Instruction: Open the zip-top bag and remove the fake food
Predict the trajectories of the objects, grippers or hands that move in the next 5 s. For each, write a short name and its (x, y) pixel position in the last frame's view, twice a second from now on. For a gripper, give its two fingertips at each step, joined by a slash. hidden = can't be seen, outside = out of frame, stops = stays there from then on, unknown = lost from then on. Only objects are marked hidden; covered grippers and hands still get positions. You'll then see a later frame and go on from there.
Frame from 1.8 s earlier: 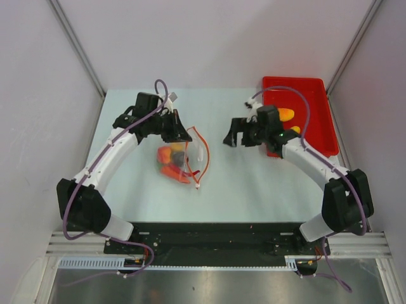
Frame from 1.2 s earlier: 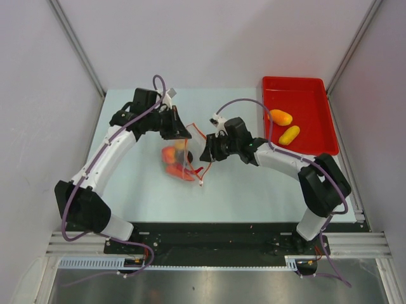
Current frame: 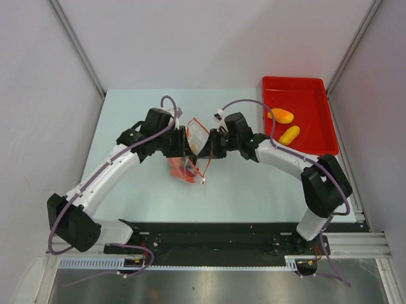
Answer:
clear zip-top bag with orange zipper: (190, 153) (190, 153) (193, 153) (194, 155) (193, 162) (191, 164) (190, 165) (192, 165) (190, 162) stops
red chili pepper: (189, 170) (192, 170) (195, 169) (197, 170) (194, 172) (192, 174) (192, 173) (193, 168) (205, 166) (269, 139) (301, 142)
small yellow-orange fruit: (190, 149) (191, 149) (194, 149) (195, 151) (195, 157) (193, 158) hidden hidden (188, 155) stops
robot's left gripper: (186, 154)/(192, 154) (189, 151)/(189, 151) (192, 150)/(192, 150) (194, 149)/(194, 149) (198, 149)/(198, 149) (199, 152)/(199, 152) (198, 155)/(198, 155) (195, 158)/(195, 158) (189, 154)/(189, 154) (187, 157)/(187, 157) (184, 157)/(184, 157)
robot's right gripper: (198, 157)/(198, 157) (204, 159)/(215, 158) (202, 147)/(208, 144) (201, 162)/(207, 159) (205, 181)/(212, 176) (199, 183)/(203, 181) (200, 184)/(200, 184) (202, 169)/(202, 169) (220, 177)/(220, 177) (272, 149)/(272, 149) (299, 141)/(300, 142)

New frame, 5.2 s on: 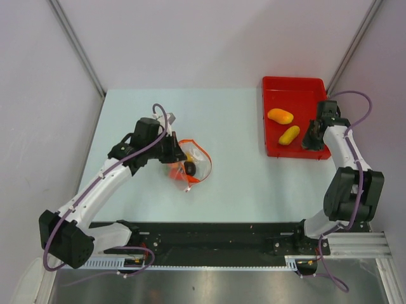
clear zip-top bag with orange zipper: (188, 164) (189, 165) (190, 167) (190, 171) (190, 175) (191, 177) (192, 174) (192, 173) (192, 171) (192, 168) (193, 164)
toy carrot with green top: (183, 176) (184, 177) (184, 177) (184, 179) (184, 181) (187, 182) (195, 183) (220, 171) (267, 142) (300, 126) (309, 128)
red-orange toy tomato: (176, 163) (176, 163) (176, 163) (179, 162) (181, 161) (183, 160) (184, 158) (183, 156) (180, 158) (178, 162) (176, 165)
small yellow-orange fruit: (188, 158) (188, 160) (187, 161) hidden hidden hidden hidden (197, 155) (194, 156) (190, 158) (187, 160)
robot's left gripper: (186, 157)/(186, 157) (190, 158)/(190, 158) (193, 160)/(193, 160) (197, 162)/(197, 162) (194, 172)/(194, 172) (192, 178)/(192, 178) (192, 178)/(192, 178) (190, 173)/(190, 173) (191, 172)/(191, 172) (192, 167)/(192, 167) (195, 159)/(195, 159)
robot's right gripper: (304, 147)/(307, 149) (258, 142)/(272, 142) (205, 169)/(211, 168) (194, 182)/(201, 178) (191, 190)/(200, 184) (194, 193)/(197, 191) (201, 190)/(204, 188) (229, 197)/(231, 195) (269, 157)/(273, 158) (298, 134)/(304, 136) (284, 129)/(297, 134)

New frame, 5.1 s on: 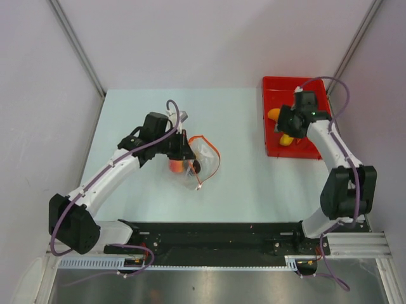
clear zip-top bag with orange zipper: (194, 163) (194, 163) (194, 163) (193, 163) (193, 164) (193, 168) (196, 166) (202, 165) (211, 162) stops
dark round fruit: (194, 167) (195, 168) (196, 169) (197, 170) (197, 169) (197, 168) (199, 168) (204, 168) (212, 164) (211, 158) (215, 155)
red-orange toy tomato: (177, 165) (178, 165) (178, 165) (179, 165) (179, 167) (180, 171) (183, 172) (189, 174) (203, 174) (203, 175) (209, 175)
small yellow-orange fruit: (187, 160) (187, 161) (187, 161) (188, 161) (186, 160) (180, 159) (188, 159) (200, 162) (209, 170) (210, 169) (213, 170)
robot's left gripper: (195, 157)/(195, 157) (198, 157)/(198, 157) (199, 155)/(199, 155) (198, 153)/(198, 153) (198, 153)/(198, 153) (210, 165)/(210, 165) (202, 163)/(202, 163) (195, 163)/(195, 163) (200, 162)/(200, 162) (205, 166)/(205, 166) (208, 166)/(208, 166)
robot's right gripper: (276, 131)/(289, 135) (211, 162)/(218, 160) (198, 168)/(202, 166) (194, 168)/(202, 166) (192, 169)/(205, 168) (189, 162)/(200, 163) (192, 165)/(203, 165) (200, 172)/(211, 170) (208, 166)/(220, 163) (201, 157)/(214, 157) (203, 150)/(214, 157)

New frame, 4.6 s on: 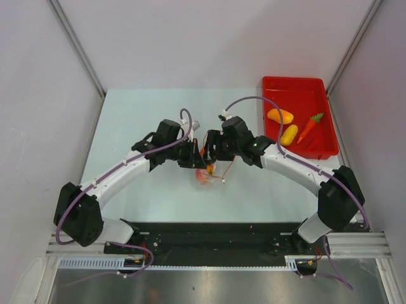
clear zip-top bag with orange zipper: (213, 163) (214, 161) (215, 159) (213, 161) (210, 169) (209, 174) (208, 168) (206, 166) stops
dark round fruit: (210, 156) (217, 154) (225, 152) (222, 158) (217, 174) (216, 182) (212, 175) (212, 172) (220, 153) (280, 104) (299, 108)
red-orange toy tomato: (203, 175) (211, 175) (219, 175) (211, 176) (201, 177) (199, 178) (198, 175) stops
small yellow-orange fruit: (210, 169) (214, 170) (219, 171) (214, 169) (212, 169) (213, 171) (210, 167) (209, 159) (209, 159) (206, 160) (205, 161)
robot's left gripper: (206, 167)/(206, 167) (209, 165)/(209, 165) (197, 158)/(197, 158) (203, 158)/(203, 158) (210, 167)/(210, 167) (210, 168)/(210, 168) (204, 162)/(204, 162) stops
robot's right gripper: (201, 156)/(213, 157) (205, 148)/(215, 157) (221, 158)/(232, 163) (218, 141)/(226, 147) (205, 170)/(215, 175) (205, 171)/(216, 177) (208, 156)/(222, 158) (209, 172)/(219, 171) (214, 153)/(224, 153) (276, 101)/(287, 107) (298, 105)/(306, 112)

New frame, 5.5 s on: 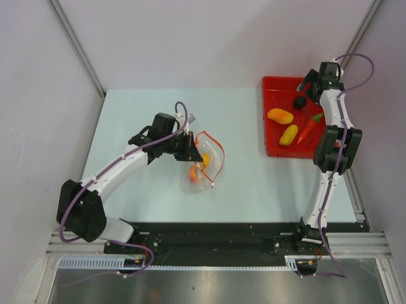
clear zip-top bag with orange zipper: (204, 163) (203, 163) (203, 159) (202, 160) (200, 165) (199, 167) (197, 171) (197, 176) (202, 175) (208, 175) (215, 169)
dark round fruit: (300, 102) hidden (287, 97) stops
red-orange toy tomato: (195, 174) (195, 174) (195, 171) (193, 171) (190, 178) (189, 181) (189, 187) (191, 194) (195, 191) (200, 178) (203, 162)
small yellow-orange fruit: (204, 160) (203, 160) (201, 161) (197, 163) (192, 164) (189, 166) (184, 173) (183, 181) (188, 179) (203, 180) (216, 174)
robot's left gripper: (202, 160)/(202, 160) (201, 160)/(201, 160) (200, 155)/(200, 155) (200, 151)/(200, 151) (197, 153)/(197, 153) (200, 153)/(200, 153) (201, 158)/(201, 158) (200, 164)/(200, 164) (200, 163)/(200, 163) (199, 165)/(199, 165) (202, 161)/(202, 161)
robot's right gripper: (300, 92)/(316, 103) (261, 110)/(280, 117) (205, 148)/(208, 148) (197, 161)/(197, 161) (209, 165)/(212, 165) (192, 168)/(196, 168) (185, 178)/(196, 178) (184, 191)/(196, 189) (194, 185)/(196, 185) (199, 167)/(203, 167) (209, 152)/(213, 152)

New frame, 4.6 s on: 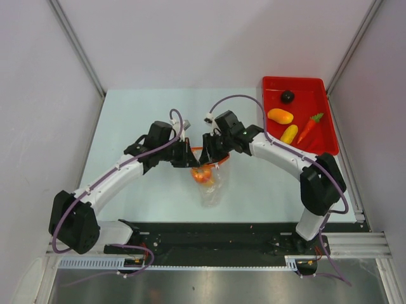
clear zip-top bag with orange zipper: (210, 175) (216, 166) (214, 167) (213, 167) (209, 167) (207, 165) (207, 163) (206, 162) (206, 162) (206, 163) (204, 167)
red-orange toy tomato: (201, 174) (203, 157) (200, 152) (203, 152) (227, 134) (269, 108) (302, 112) (310, 110) hidden (308, 108) (308, 108)
small yellow-orange fruit: (208, 181) (219, 172) (210, 170) (211, 172) (210, 170) (208, 169) (204, 169) (202, 169) (202, 169) (202, 169) (197, 171)
orange toy mango: (280, 117) (280, 117) (280, 117) (280, 117) (280, 117) (280, 116) (279, 112) (277, 108) hidden (277, 108) (277, 108)
robot's right gripper: (201, 163)/(205, 163) (205, 148)/(210, 148) (196, 149)/(201, 149) (206, 146)/(211, 147) (226, 127)/(231, 128) (285, 103)/(288, 107) (309, 105)/(312, 109) (305, 110)/(314, 119) (242, 116)/(252, 119) (204, 149)/(206, 149) (203, 160)/(205, 160)

